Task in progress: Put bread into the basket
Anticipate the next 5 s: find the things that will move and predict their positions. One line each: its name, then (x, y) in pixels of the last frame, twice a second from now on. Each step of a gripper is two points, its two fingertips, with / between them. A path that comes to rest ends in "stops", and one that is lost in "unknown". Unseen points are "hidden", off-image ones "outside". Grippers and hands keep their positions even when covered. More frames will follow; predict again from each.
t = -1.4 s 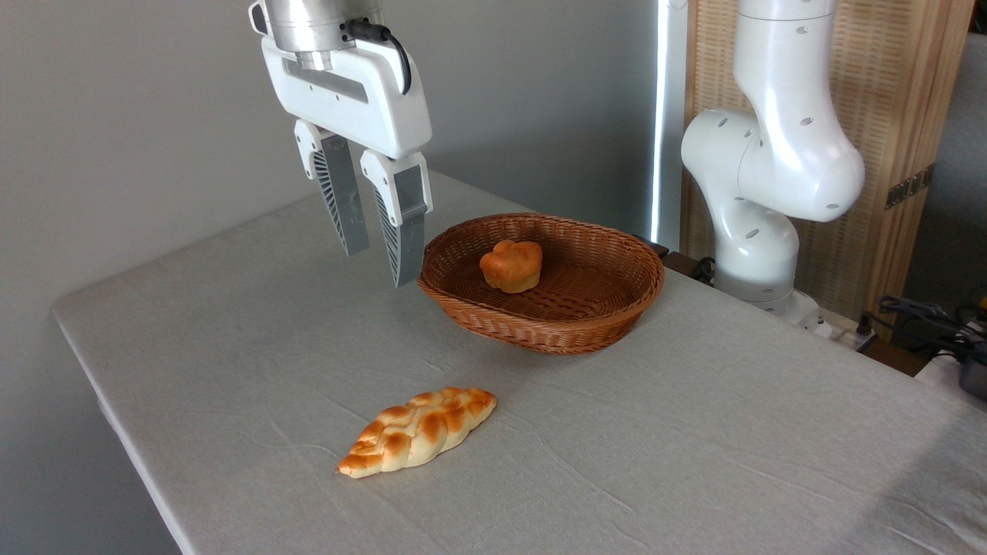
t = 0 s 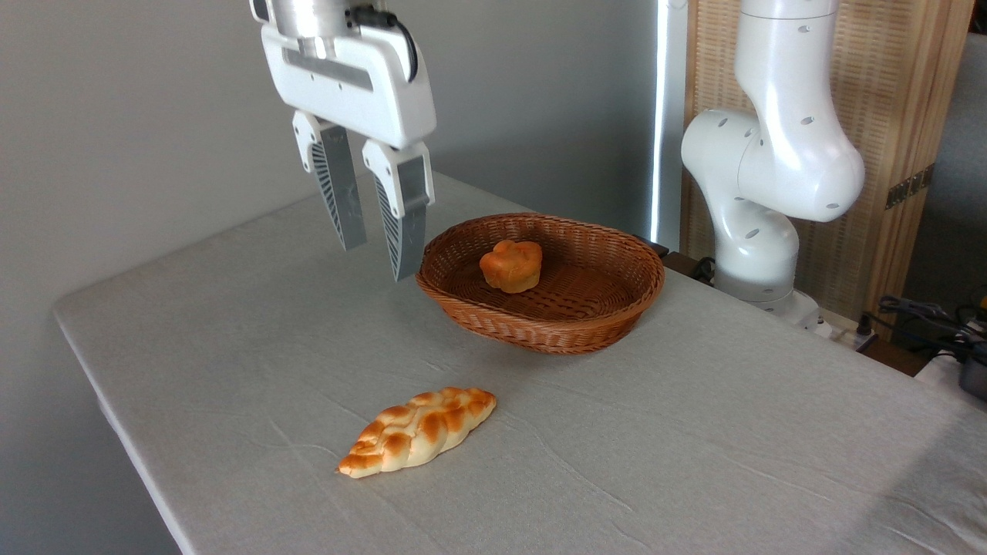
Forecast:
braided bread loaf: (418, 430) (418, 430) (418, 430) (418, 430) (418, 430) (418, 430) (418, 430) (418, 430) (416, 429) (404, 418) (412, 279)
white gripper with gray fingers: (355, 247)/(406, 277) (361, 322)/(407, 356) (376, 376)/(416, 412) (397, 394)/(435, 430) (404, 399)/(441, 433) (408, 401)/(445, 437) (413, 406)/(451, 442) (408, 413)/(448, 449) (409, 416)/(443, 445) (404, 409)/(426, 426) (413, 268)/(435, 285)

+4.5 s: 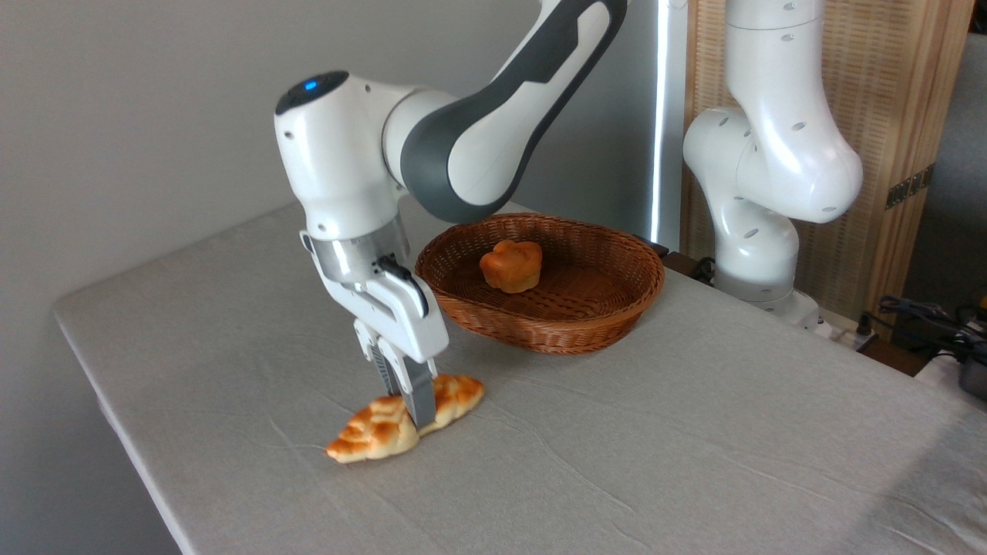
braided bread loaf: (404, 418) (412, 279) (512, 228) (527, 244) (529, 245) (538, 276) stops
white gripper with gray fingers: (404, 409)/(426, 426) (413, 268)/(435, 285) (507, 224)/(524, 234) (526, 239)/(543, 251) (527, 240)/(544, 253) (521, 236)/(554, 261) (486, 214)/(518, 237) (388, 211)/(426, 241) (336, 221)/(379, 255) (357, 236)/(411, 270) (364, 231)/(419, 264)

